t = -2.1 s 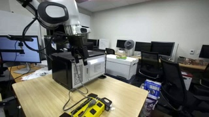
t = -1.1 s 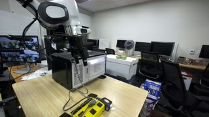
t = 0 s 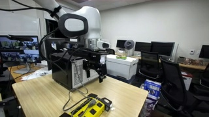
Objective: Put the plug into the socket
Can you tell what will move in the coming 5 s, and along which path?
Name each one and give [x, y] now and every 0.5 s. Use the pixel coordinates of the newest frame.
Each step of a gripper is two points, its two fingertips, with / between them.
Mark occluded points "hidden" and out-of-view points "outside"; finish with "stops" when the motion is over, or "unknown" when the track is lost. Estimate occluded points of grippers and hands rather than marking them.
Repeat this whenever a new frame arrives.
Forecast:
gripper: [100, 82]/[89, 78] [106, 91]/[93, 86] [109, 96]/[95, 92] [101, 104]/[88, 99] [101, 101]/[89, 97] [101, 103]/[88, 99] [103, 104]/[90, 100] [103, 110]/[90, 105] [103, 106]/[90, 102] [102, 106]/[92, 101] [99, 108]/[90, 102]

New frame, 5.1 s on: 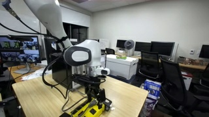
gray power plug: [93, 104] [93, 104] [94, 104] [94, 99] [93, 89] [91, 88] [88, 95] [82, 103] [78, 109] [76, 113] [80, 115]
gripper: [99, 108]/[90, 102] [99, 108]/[91, 103] [97, 107]/[95, 105] [99, 102]/[96, 100] [97, 92]/[93, 91] [95, 92]/[91, 91] [91, 98]/[86, 96] [85, 107]/[80, 105] [79, 115]/[74, 112] outside outside

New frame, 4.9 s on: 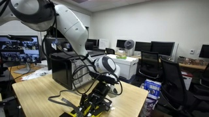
gray power plug: [80, 115] [81, 115] [82, 112] [79, 112] [82, 112] [83, 113] [84, 113] [84, 111] [83, 110] stops
gripper: outside outside outside/[80, 116] outside/[76, 114] outside/[80, 116] outside/[80, 116] outside/[82, 116] [86, 116]/[82, 114] [85, 116]/[81, 113] stops

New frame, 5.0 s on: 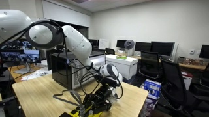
gripper: outside/[80, 114] outside/[80, 114] outside/[80, 115] outside/[80, 116] outside outside outside/[80, 116] outside/[80, 116] outside/[86, 115] outside/[90, 112] [113, 103]/[100, 98]

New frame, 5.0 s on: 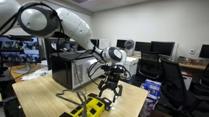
gripper: [113, 103]/[100, 98] [115, 92]/[104, 89] [106, 86]/[95, 82] [99, 85]/[86, 83] [95, 94]/[81, 90] [94, 100]/[79, 95] [95, 103]/[80, 97] [93, 104]/[80, 99] [87, 105]/[82, 102] [82, 102]/[81, 102] [83, 103]/[82, 103]

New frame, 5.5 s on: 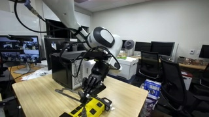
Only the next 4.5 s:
gripper: [83, 103]/[82, 103] [82, 106]/[78, 104] [84, 111]/[75, 104] [82, 111]/[78, 108] [83, 112]/[83, 112] [84, 113]/[83, 112] [83, 112]/[82, 112] [81, 112]/[80, 111] [81, 112]/[80, 112] [81, 113]/[81, 113]

